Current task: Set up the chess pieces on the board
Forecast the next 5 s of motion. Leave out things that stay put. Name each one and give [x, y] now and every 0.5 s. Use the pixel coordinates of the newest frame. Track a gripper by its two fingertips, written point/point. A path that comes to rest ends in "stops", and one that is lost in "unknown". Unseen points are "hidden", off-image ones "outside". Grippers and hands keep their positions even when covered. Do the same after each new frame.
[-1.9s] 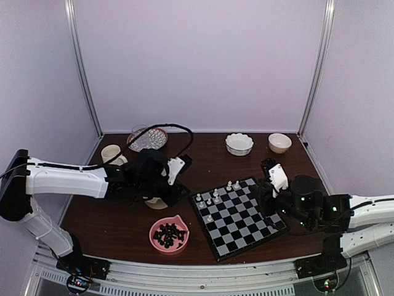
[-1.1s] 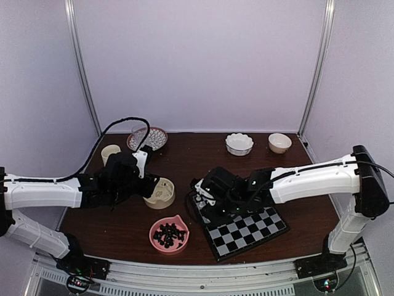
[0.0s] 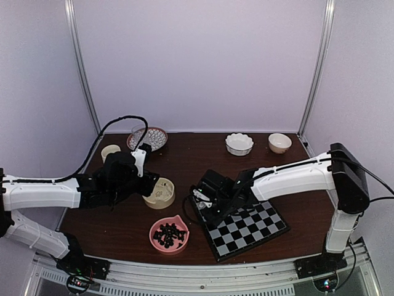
left gripper: [159, 176]/[155, 183] [159, 176]/[155, 183] [159, 176]/[155, 183] [159, 176]/[155, 183] [159, 176]/[155, 183] [159, 176]/[155, 183] [160, 177]/[156, 183] [162, 178]/[157, 185] [161, 180]/[156, 187] [158, 185]/[154, 194] [159, 190]/[155, 195]
right gripper: [209, 219]/[212, 221] [217, 210]/[220, 212] [225, 199]/[228, 201] [227, 195]/[230, 197] [225, 198]/[228, 199] [225, 199]/[228, 200] [224, 198]/[228, 200] [223, 197]/[228, 200] [224, 194]/[230, 198] [227, 187]/[233, 192] [229, 185]/[234, 191]

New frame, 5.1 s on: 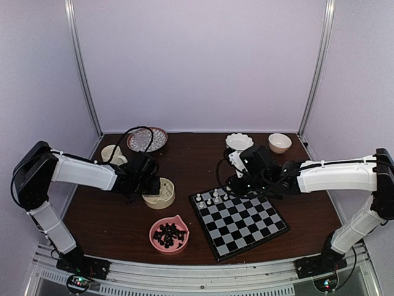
left gripper: [159, 191]/[155, 194] [162, 189]/[156, 191] [160, 191]/[156, 192] [160, 192]/[158, 193] [169, 196]/[167, 198] [186, 211]/[183, 212] stops
right gripper: [229, 184]/[235, 191] [229, 184]/[235, 191] [229, 184]/[235, 191] [229, 184]/[234, 191] [227, 183]/[233, 189] [230, 185]/[235, 191] [234, 190]/[239, 196] [235, 190]/[240, 196] [236, 189]/[241, 195] [236, 189]/[241, 195] [238, 187]/[243, 193]

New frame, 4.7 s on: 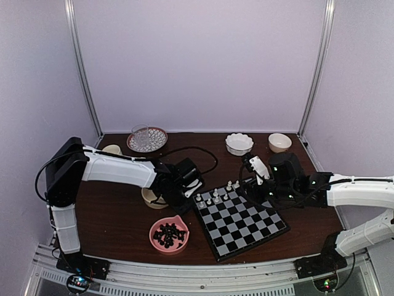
left gripper: [186, 210]/[182, 213] [185, 209]/[181, 211] [191, 214]/[187, 216] [207, 222]/[204, 224] [207, 220]/[202, 223] [186, 204]/[181, 209] [159, 179]/[154, 186] [158, 178]/[153, 185] stops
right gripper: [236, 189]/[241, 195] [239, 185]/[244, 192] [246, 183]/[250, 190] [251, 181]/[256, 189] [251, 181]/[256, 188] [236, 194]/[241, 200] [213, 215]/[219, 221] [213, 219]/[218, 223] [213, 223]/[217, 226] [216, 223]/[219, 225] [221, 219]/[225, 221]

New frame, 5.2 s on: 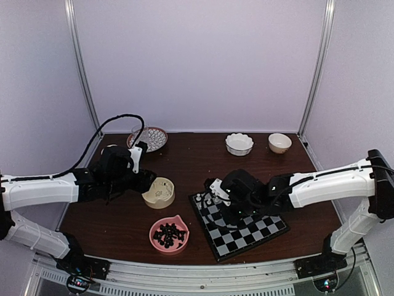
left gripper: [157, 175]/[152, 183] [158, 177]/[153, 184] [158, 177]/[153, 184] [158, 177]/[153, 184] [158, 177]/[153, 184] [158, 177]/[153, 184] [159, 182]/[154, 188] [160, 189]/[156, 193] stops
right gripper: [223, 218]/[227, 220] [239, 194]/[242, 196] [235, 194]/[238, 196] [233, 196]/[236, 197] [232, 196]/[235, 198] [231, 196]/[236, 198] [233, 191]/[239, 195] [237, 183]/[242, 190] [239, 179]/[244, 187] stops

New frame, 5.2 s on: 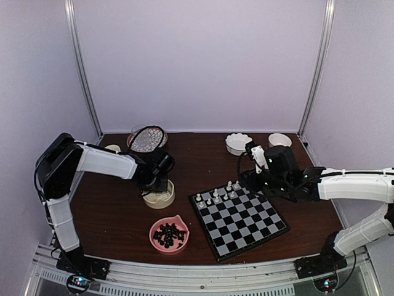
white chess pawn: [159, 194] [159, 194] [168, 189] [191, 195] hidden hidden hidden hidden hidden hidden [215, 205]
left gripper: [161, 192]/[158, 192] [160, 191]/[157, 192] [169, 188]/[166, 190] [191, 195]/[189, 199] [209, 209]/[207, 212] [216, 218]/[214, 220] [219, 218]/[216, 220] [220, 218]/[217, 220] [218, 213]/[216, 216] [216, 207]/[214, 210] [214, 201]/[213, 205]
right gripper: [239, 178]/[244, 186] [240, 178]/[245, 185] [238, 177]/[243, 185] [233, 192]/[237, 198] [226, 209]/[229, 216] [219, 218]/[220, 226] [217, 219]/[219, 226] [218, 220]/[219, 224] [218, 216]/[218, 219] [218, 210]/[218, 213] [217, 204]/[217, 207]

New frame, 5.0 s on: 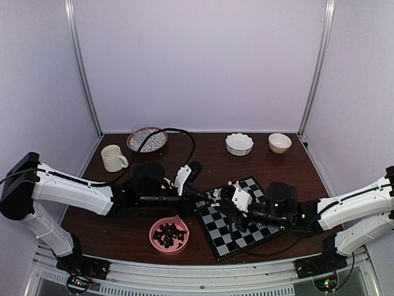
white chess pawn: [215, 205] [217, 203] [218, 202] [220, 203] [219, 203] [218, 204] [217, 209] [218, 215] [218, 222] [220, 227] [222, 229]
left gripper: [214, 201]/[212, 204] [214, 198]/[212, 202] [215, 198]/[214, 202] [217, 201]/[216, 204] [217, 202]/[216, 205] [216, 203]/[215, 205] [216, 207]/[214, 210] [217, 213]/[215, 216] [218, 220]/[216, 223] [220, 224]/[217, 228] [223, 227]/[220, 231]
right gripper: [217, 203]/[217, 207] [218, 202]/[218, 205] [220, 201]/[220, 205] [220, 201]/[220, 205] [220, 201]/[219, 206] [222, 201]/[218, 211] [226, 198]/[223, 210] [233, 193]/[232, 205] [239, 187]/[242, 200] [249, 182]/[252, 196] [261, 178]/[262, 194]

